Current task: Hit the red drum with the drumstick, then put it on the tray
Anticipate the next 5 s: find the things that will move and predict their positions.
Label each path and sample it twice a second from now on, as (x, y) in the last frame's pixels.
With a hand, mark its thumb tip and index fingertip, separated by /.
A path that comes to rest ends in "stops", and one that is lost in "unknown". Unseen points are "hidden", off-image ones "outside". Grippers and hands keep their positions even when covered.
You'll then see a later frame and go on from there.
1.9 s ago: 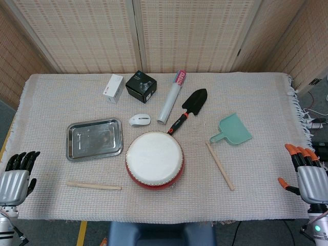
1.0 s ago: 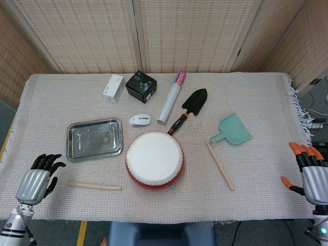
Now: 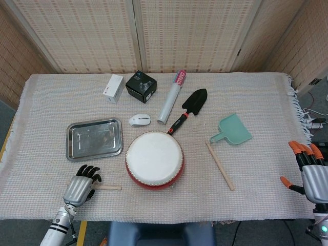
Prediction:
wooden drumstick: (94, 186) (94, 186) (93, 186) (96, 185) (93, 180) (88, 173) (81, 170) (78, 166) (72, 167) (80, 168) (85, 169)
left hand: (94, 190)/(100, 180) (99, 191)/(106, 184) (101, 191)/(107, 186) (103, 191)/(107, 187) (99, 187)/(102, 181) (90, 178)/(94, 170) (80, 172)/(88, 164) (78, 167)/(88, 163) (75, 160)/(81, 163) (87, 167)/(94, 170) (96, 170)/(101, 173)

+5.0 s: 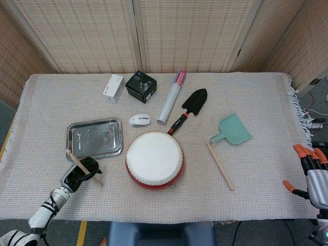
wooden drumstick: (85, 169) (87, 171) (87, 173) (86, 179) (87, 180) (93, 178) (92, 174) (90, 168) (104, 158) (124, 149) (123, 146)
left hand: (96, 170)/(101, 173) (96, 171)/(103, 174) (99, 177)/(101, 180) (105, 183)/(101, 186) (109, 187)/(101, 190) (108, 186)/(100, 192) (105, 181)/(98, 190) (101, 172)/(94, 182) (104, 161)/(98, 165) (123, 152)/(119, 153) (122, 150)/(117, 152)
right hand: (284, 181)/(295, 146) (284, 181)/(294, 146) (283, 181)/(293, 146) (283, 181)/(294, 145) (284, 181)/(295, 145) (284, 181)/(296, 145) (284, 180)/(296, 145) (285, 178)/(297, 142) (288, 173)/(299, 137) stops

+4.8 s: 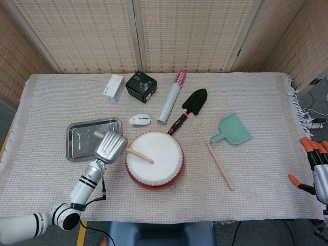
wooden drumstick: (124, 148) (122, 144) (121, 143) (122, 142) (122, 140) (122, 140) (123, 143) (124, 144) (122, 141) (120, 140) (119, 139)
left hand: (122, 151)/(117, 152) (121, 148)/(116, 151) (121, 147)/(116, 150) (121, 146)/(116, 149) (121, 144)/(116, 148) (121, 144)/(115, 148) (122, 146)/(117, 150) (123, 147)/(117, 151) (122, 144)/(116, 149) (120, 144)/(114, 148) (119, 142)/(113, 148)

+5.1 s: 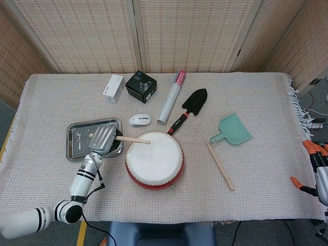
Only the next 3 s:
wooden drumstick: (119, 138) (115, 138) (100, 130) (91, 127) (93, 130) (94, 133) (94, 136)
left hand: (119, 142)/(113, 148) (114, 141)/(108, 145) (100, 133)/(95, 137) (91, 129)/(89, 129) (93, 133)/(94, 120) (94, 135)/(95, 110) (95, 136)/(96, 108)

